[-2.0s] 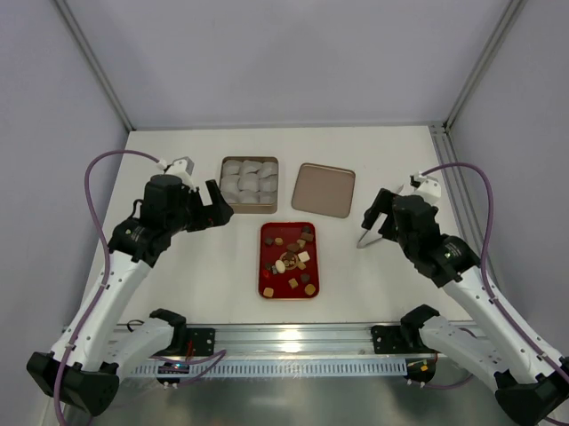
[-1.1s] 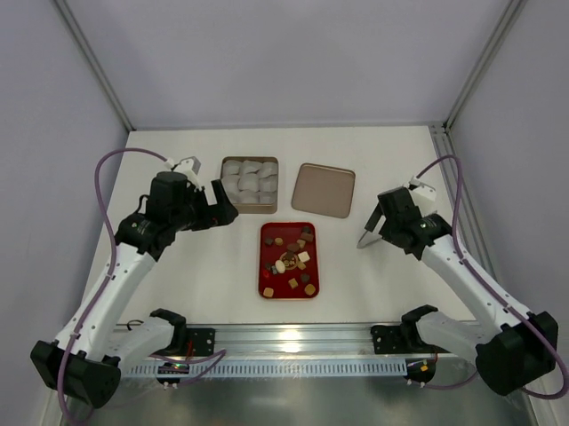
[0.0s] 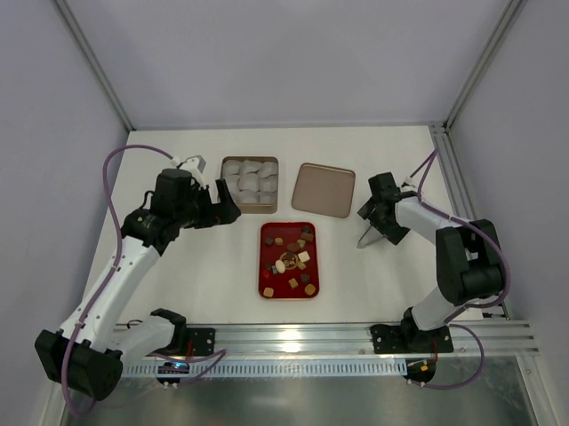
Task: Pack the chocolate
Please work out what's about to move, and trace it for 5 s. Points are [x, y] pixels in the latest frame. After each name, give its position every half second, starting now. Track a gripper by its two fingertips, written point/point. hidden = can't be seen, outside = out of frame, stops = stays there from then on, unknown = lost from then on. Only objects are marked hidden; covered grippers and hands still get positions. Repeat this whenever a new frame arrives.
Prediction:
metal tongs: [386, 220] [382, 209] [382, 205] [383, 204] [382, 202] [382, 203] [381, 205] [381, 204] [381, 202] [381, 204] [380, 197]
robot's right gripper: [368, 219]/[390, 238] [368, 214]/[389, 224] [369, 209]/[391, 214] [368, 212]/[389, 222] [371, 213]/[387, 219] [370, 221]/[391, 223] [368, 221]/[389, 227] [370, 218]/[391, 225] [370, 215]/[389, 220] [375, 216]/[388, 219] [377, 206]/[390, 209]

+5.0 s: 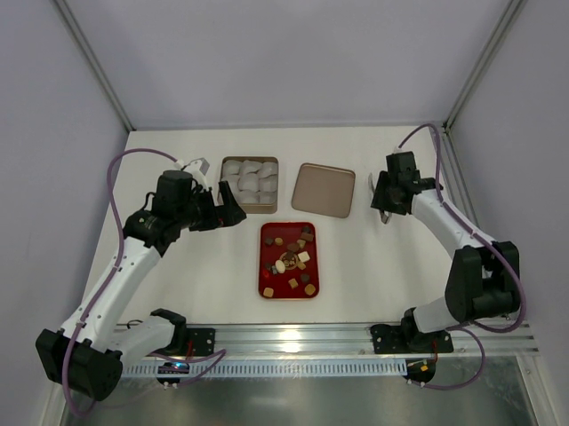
metal tongs: [381, 197] [368, 200] [347, 209] [317, 235] [310, 255] [314, 263] stops
robot's right gripper: [377, 206]/[390, 209] [378, 207]/[391, 210] [345, 221]/[357, 221] [320, 247]/[331, 245] [314, 266]/[325, 263] [317, 274]/[327, 270] [319, 277]/[328, 273] [318, 280]/[328, 275] [317, 280]/[326, 275] [315, 280]/[325, 275] [311, 277]/[321, 271]

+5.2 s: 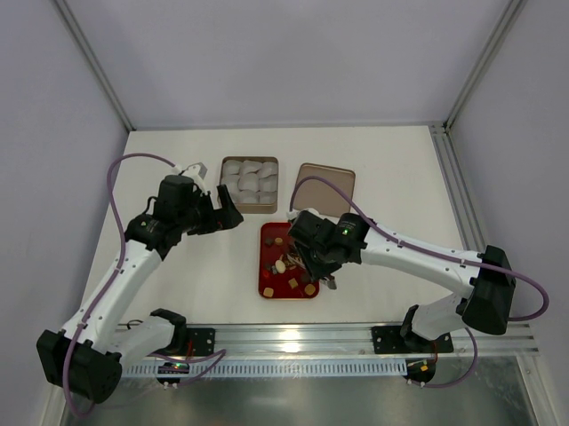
metal tongs: [311, 265] [310, 263] [306, 250] [291, 207] [263, 165] [250, 169] [248, 178] [250, 172] [255, 158] [280, 194] [292, 239]
brown rectangular chocolate: [291, 248] [292, 248] [288, 236] [272, 193] [247, 152] [234, 157] [233, 168] stops
robot's left gripper: [213, 223]/[242, 218] [213, 223]/[241, 217] [211, 222]/[240, 216] [205, 212]/[235, 205] [196, 210]/[227, 204] stops
robot's right gripper: [312, 276]/[321, 272] [312, 274]/[319, 270] [311, 263]/[318, 260] [298, 219]/[306, 216] [266, 175]/[273, 173] [251, 179]/[257, 177] [251, 188]/[257, 186] [249, 185]/[258, 183] [254, 172]/[263, 170] [287, 206]/[296, 202] [297, 251]/[305, 246]

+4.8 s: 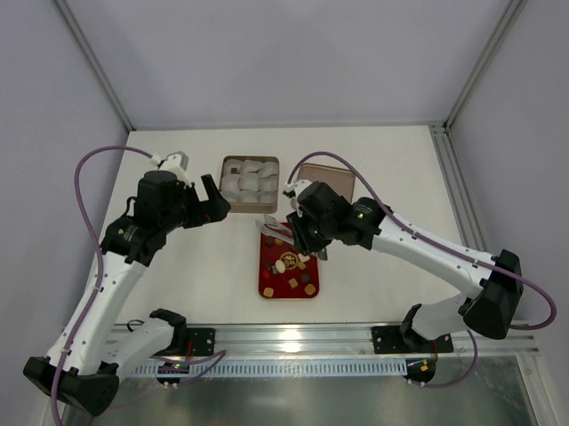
metal tongs: [293, 237] [292, 244] [291, 247] [291, 248] [291, 242] [281, 207] [272, 182] [266, 176] [264, 173] [263, 172] [273, 170]
dark round chocolate: [269, 241] [269, 241] [269, 241] [269, 240] [269, 232] [261, 195] [254, 170] [249, 167] stops
robot's right gripper: [297, 247]/[306, 241] [295, 255]/[304, 249] [297, 257]/[305, 251] [297, 260]/[304, 255] [298, 255]/[304, 250] [295, 233]/[301, 229] [273, 187]/[279, 185] [267, 185]/[273, 183] [265, 186]/[272, 184] [263, 182]/[271, 180] [275, 180]/[283, 178]

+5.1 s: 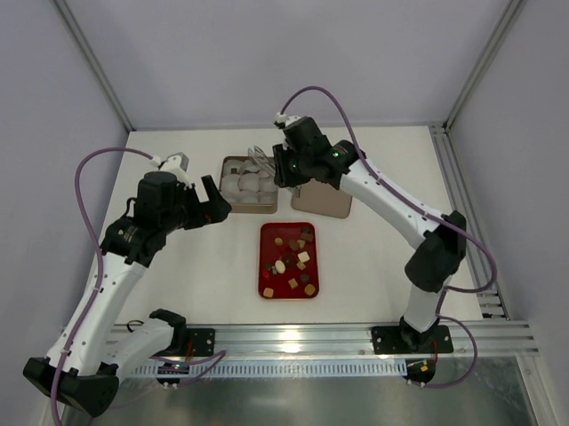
metal tongs: [274, 170] [298, 235] [300, 248] [301, 251] [301, 252] [300, 249] [302, 246] [302, 244] [298, 240] [296, 237] [284, 204]
caramel round chocolate: [278, 241] [278, 241] [278, 241] [278, 241] [280, 239] [279, 237] [283, 235] [282, 232] [275, 227] [273, 224] [263, 191]
robot's right gripper: [277, 182]/[285, 180] [303, 245]/[313, 240] [306, 260]/[316, 254] [304, 261]/[314, 255] [305, 260]/[313, 256] [303, 256]/[309, 252] [306, 253]/[313, 249] [305, 251]/[311, 247] [303, 249]/[309, 246] [302, 248]/[308, 245] [288, 217]/[295, 214]

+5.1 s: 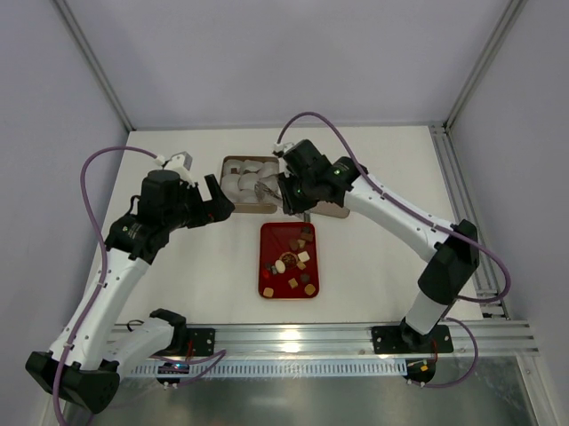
metal tongs: [283, 200] [281, 169] [282, 171] [292, 180] [310, 211] [315, 239] [317, 252] [317, 254] [317, 254] [307, 231] [294, 203]
brown oval chocolate: [294, 245] [294, 245] [294, 245] [294, 245] [294, 245] [294, 245] [294, 245] [295, 244] [296, 241] [290, 220] [279, 192]
robot's right gripper: [286, 210]/[293, 207] [282, 180]/[288, 178] [282, 182]/[288, 180] [293, 180]/[301, 178] [317, 239]/[328, 235] [320, 260]/[331, 255] [319, 262]/[329, 257] [318, 264]/[328, 259] [319, 262]/[326, 258] [314, 249]/[321, 245] [290, 197]/[297, 195]

